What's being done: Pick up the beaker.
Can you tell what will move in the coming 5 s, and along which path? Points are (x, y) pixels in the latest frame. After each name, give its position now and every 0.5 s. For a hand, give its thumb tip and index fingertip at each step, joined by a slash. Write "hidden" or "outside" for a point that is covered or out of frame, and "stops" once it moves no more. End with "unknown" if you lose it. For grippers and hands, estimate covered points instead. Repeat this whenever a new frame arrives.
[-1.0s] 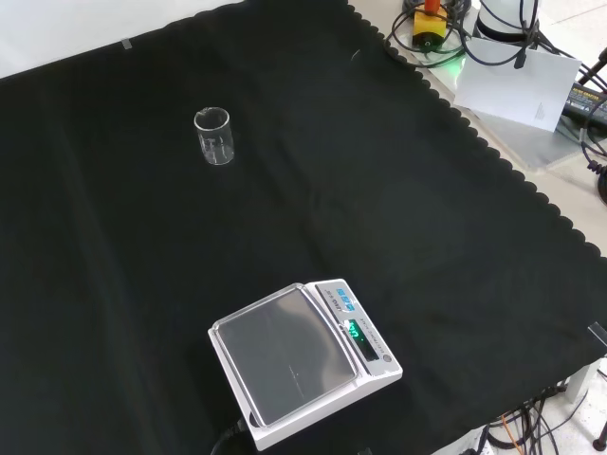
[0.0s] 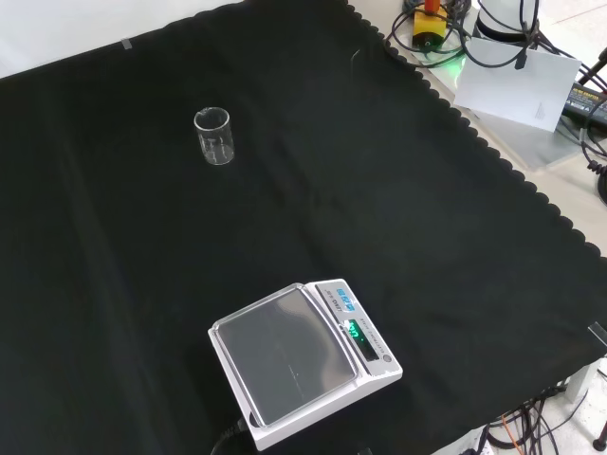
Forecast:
white five-fingered robot hand: outside (304, 36)/(230, 0) (267, 60)/(180, 22) (252, 76)/(163, 41) (245, 90)/(158, 59) (242, 113)/(160, 89) (242, 121)/(163, 100) (239, 132)/(162, 112) (233, 136)/(158, 118) (231, 144)/(159, 128) (232, 147)/(161, 135)

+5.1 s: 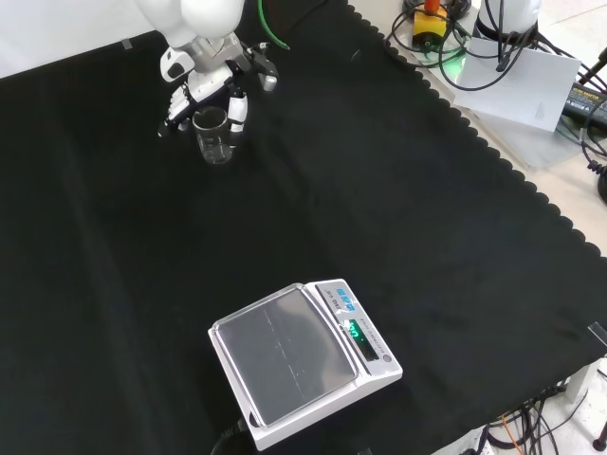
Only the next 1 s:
white five-fingered robot hand: (232, 148)/(161, 136) (235, 152)/(186, 141) (231, 150)/(188, 138)

